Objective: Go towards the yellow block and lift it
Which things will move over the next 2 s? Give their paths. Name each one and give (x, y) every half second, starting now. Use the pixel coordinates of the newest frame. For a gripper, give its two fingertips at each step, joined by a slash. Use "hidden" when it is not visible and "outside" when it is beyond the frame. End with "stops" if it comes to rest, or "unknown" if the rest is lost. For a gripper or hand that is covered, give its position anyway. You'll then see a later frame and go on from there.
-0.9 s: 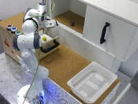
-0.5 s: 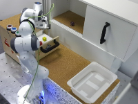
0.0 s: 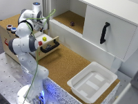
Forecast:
yellow block: (44, 39) (44, 39) (44, 39) (44, 39) (44, 36)
gripper: (42, 30)/(36, 28) (44, 33)/(38, 30) (46, 36)/(40, 33) (47, 37)/(42, 35) (46, 35)/(44, 34)

